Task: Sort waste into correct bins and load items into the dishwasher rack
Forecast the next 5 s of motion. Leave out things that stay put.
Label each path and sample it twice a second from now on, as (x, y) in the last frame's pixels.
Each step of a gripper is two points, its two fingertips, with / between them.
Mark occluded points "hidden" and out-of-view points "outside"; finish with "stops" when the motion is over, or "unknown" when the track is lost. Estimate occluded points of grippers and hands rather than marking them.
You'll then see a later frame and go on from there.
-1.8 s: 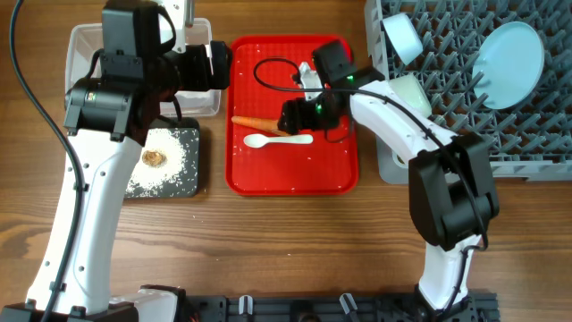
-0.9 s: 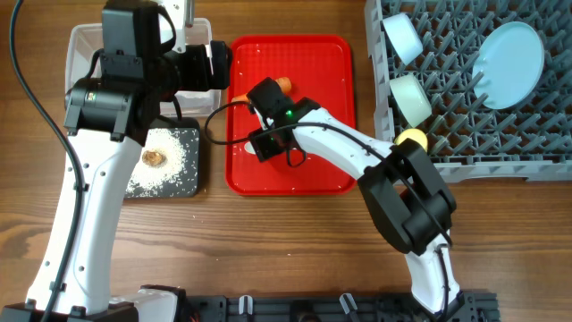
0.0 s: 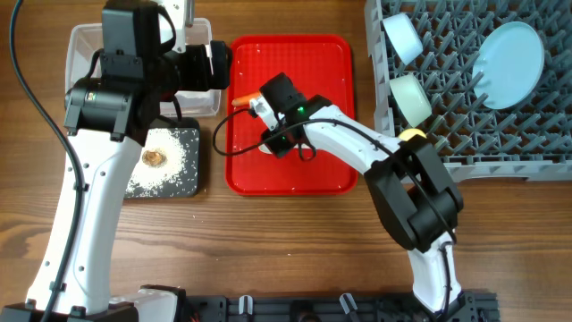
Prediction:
white plastic spoon: (291, 147) (296, 177) (296, 177) (296, 176) (298, 171) (299, 167) (297, 167) (297, 167) (296, 163) (296, 157) (305, 165)
robot's right gripper: (271, 145)/(280, 137) (266, 140)/(286, 123) (310, 160)/(339, 148) (294, 197)/(320, 181) (294, 153)/(320, 139) (305, 168)/(331, 156) (293, 166)/(311, 138) (290, 177)/(295, 150) (288, 172)/(293, 149) (292, 158)/(294, 153) (302, 165)/(303, 164)

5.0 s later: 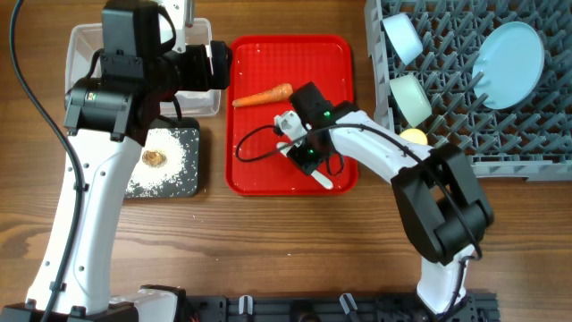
white plastic spoon: (305, 165) (290, 167) (290, 167) (290, 165) (291, 170) (291, 177) (290, 181) (289, 179) (289, 169) (287, 159) (287, 159)
robot's right gripper: (302, 165)/(303, 164) (299, 151)/(313, 141) (292, 164)/(314, 146) (293, 154)/(318, 145) (312, 166)/(325, 161) (279, 178)/(295, 157) (277, 178)/(294, 153) (286, 190)/(298, 162) (280, 162)/(292, 147) (278, 153)/(282, 149) (284, 159)/(286, 156)

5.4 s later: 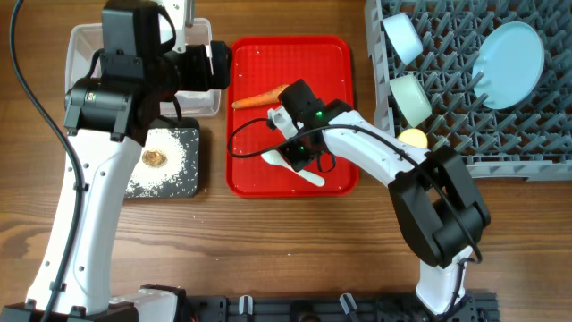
white plastic spoon: (292, 168) (292, 168) (292, 168) (292, 168) (294, 167) (308, 157) (328, 143) (324, 128) (305, 125) (306, 125) (338, 121)
robot's right gripper: (293, 157)/(293, 157) (271, 172)/(293, 143) (267, 168)/(280, 148) (270, 167)/(281, 149) (276, 160)/(286, 148) (282, 157)/(290, 150) (311, 138)/(320, 133) (386, 69)/(390, 68) (303, 111)/(320, 107) (298, 106)/(309, 104) (308, 115)/(309, 115)

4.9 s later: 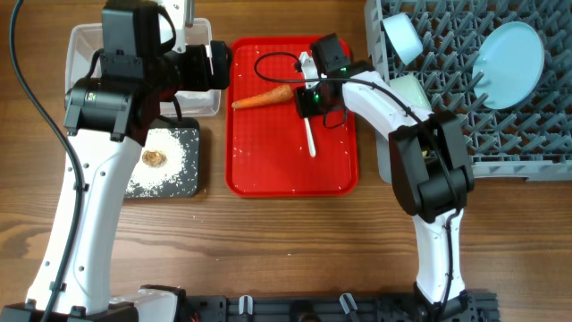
white plastic spoon: (307, 125) (459, 105) (462, 121) (450, 131) stops
orange carrot: (263, 98) (263, 98) (263, 98) (263, 98) (263, 98) (263, 98) (263, 98) (263, 98) (263, 98) (264, 107) (234, 117)
robot's left gripper: (179, 52)/(230, 54) (179, 52)/(230, 54) (179, 52)/(230, 54) (179, 52)/(230, 54) (179, 52)/(230, 54) (179, 51)/(230, 54) (179, 52)/(230, 54) (183, 32)/(234, 39) (245, 82)/(277, 58) (264, 109)/(274, 90) (242, 160)/(258, 152)
robot's right gripper: (299, 110)/(301, 110) (466, 63)/(468, 63) (440, 88)/(463, 80) (456, 56)/(523, 32) (456, 80)/(527, 52) (443, 121)/(509, 99) (406, 141)/(455, 125) (410, 125)/(457, 115) (408, 128)/(454, 120) stops

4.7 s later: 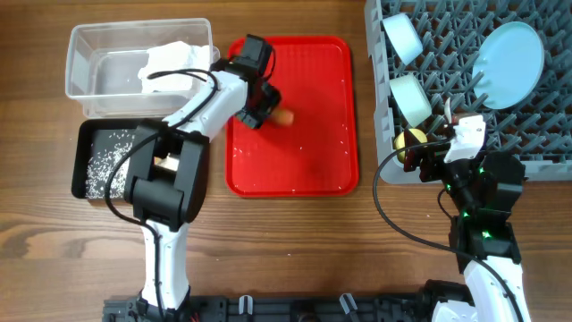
orange carrot: (265, 113) (212, 120) (159, 127) (106, 134) (118, 146) (129, 157) (134, 162) (134, 162) (134, 162) (134, 162) hidden
robot's left gripper: (263, 121)/(274, 107) (251, 155)/(257, 153) (243, 124)/(251, 122) (111, 140)/(115, 133) (141, 180)/(151, 159) (95, 126)/(119, 80) (94, 124)/(119, 78) (94, 124)/(119, 78) (94, 124)/(119, 78) (95, 124)/(119, 78) (118, 137)/(148, 101)
robot's right gripper: (407, 131)/(453, 123) (407, 131)/(453, 123) (405, 132)/(449, 125) (405, 131)/(449, 124) (405, 131)/(449, 124) (418, 116)/(475, 96) (399, 151)/(441, 149) (398, 165)/(447, 158) stops

